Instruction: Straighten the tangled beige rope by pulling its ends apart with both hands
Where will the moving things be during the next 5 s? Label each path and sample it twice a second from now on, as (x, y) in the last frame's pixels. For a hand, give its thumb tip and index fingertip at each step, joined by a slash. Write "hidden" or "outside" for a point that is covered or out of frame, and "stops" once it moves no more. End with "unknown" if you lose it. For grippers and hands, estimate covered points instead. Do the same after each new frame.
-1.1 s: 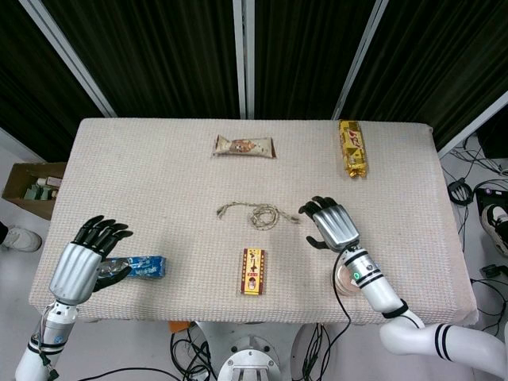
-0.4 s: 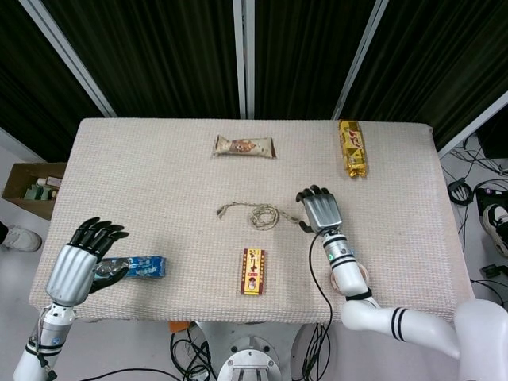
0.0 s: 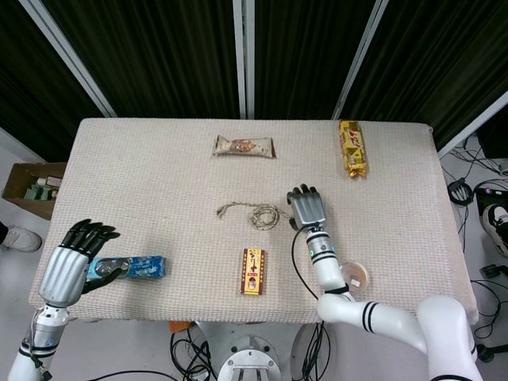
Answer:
left robot hand: (121, 270)/(120, 234) (119, 270)/(118, 234) (117, 270)/(115, 234) (130, 257)/(130, 223) (154, 236)/(157, 204) (207, 211)/(209, 187) (229, 214)/(230, 194) (228, 208)/(228, 199) (225, 205)/(227, 200) (207, 202)/(208, 197) (152, 203)/(153, 198)
right robot hand: (291, 219)/(289, 203) (290, 216)/(288, 206) (288, 214)/(286, 207) (296, 208)/(295, 201) (310, 198)/(310, 191) (326, 197)/(326, 190) (326, 197)/(326, 190) (327, 197)/(327, 191) (330, 197)/(331, 191) (343, 196)/(344, 190) (379, 195)/(382, 191)

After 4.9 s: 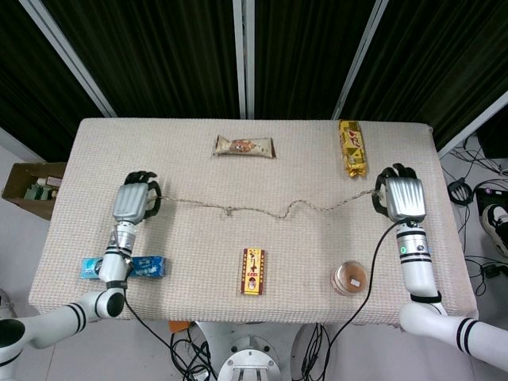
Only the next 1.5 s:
left robot hand: (158, 201)/(160, 196) (128, 212)/(129, 207) (125, 215)/(125, 210) (129, 218)/(129, 212)
right robot hand: (375, 194)/(377, 189) (398, 202)/(402, 198) (402, 207)/(404, 202) (391, 214)/(393, 207)

